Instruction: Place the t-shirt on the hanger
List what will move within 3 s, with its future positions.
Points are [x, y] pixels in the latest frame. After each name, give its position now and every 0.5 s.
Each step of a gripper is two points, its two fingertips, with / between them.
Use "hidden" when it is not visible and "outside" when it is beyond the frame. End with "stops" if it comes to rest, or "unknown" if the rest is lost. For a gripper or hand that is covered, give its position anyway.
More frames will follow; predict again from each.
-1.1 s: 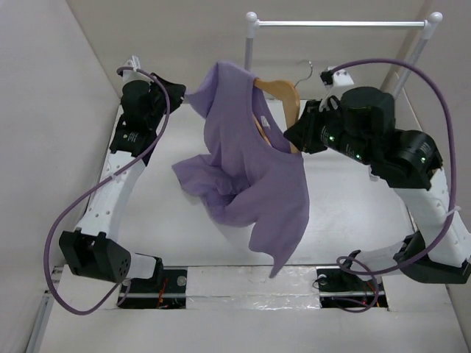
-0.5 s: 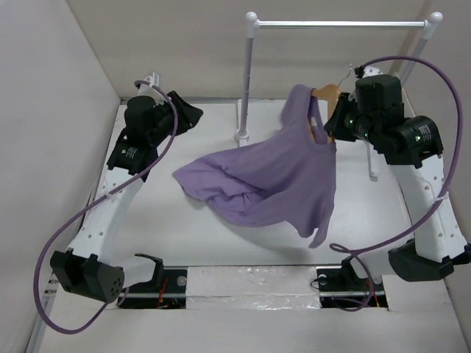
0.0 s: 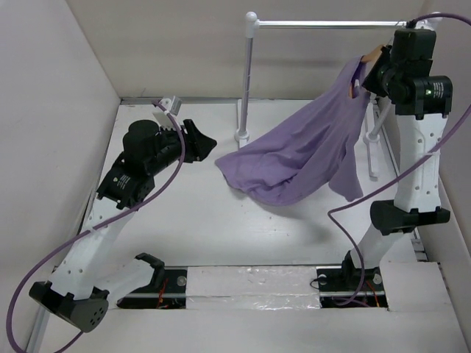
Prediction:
purple t-shirt: [309, 151] [321, 140] [330, 133] [333, 132] [335, 134] [339, 132] [339, 131]
wooden hanger: [369, 69] [380, 58] [387, 52] [387, 56] [384, 62] [380, 63] [378, 63]
robot's left gripper: [204, 140]/[215, 141] [204, 141]/[218, 143] [208, 142]/[222, 143] [212, 140]/[225, 140] [212, 141]/[226, 141] [205, 135]/[223, 134] [179, 129]/[201, 126]
robot's right gripper: [369, 80]/[371, 81] [387, 65]/[389, 67] [387, 59]/[389, 61] [380, 73]/[382, 74] [382, 74]/[389, 78] [379, 68]/[399, 85] [326, 126]/[341, 130]

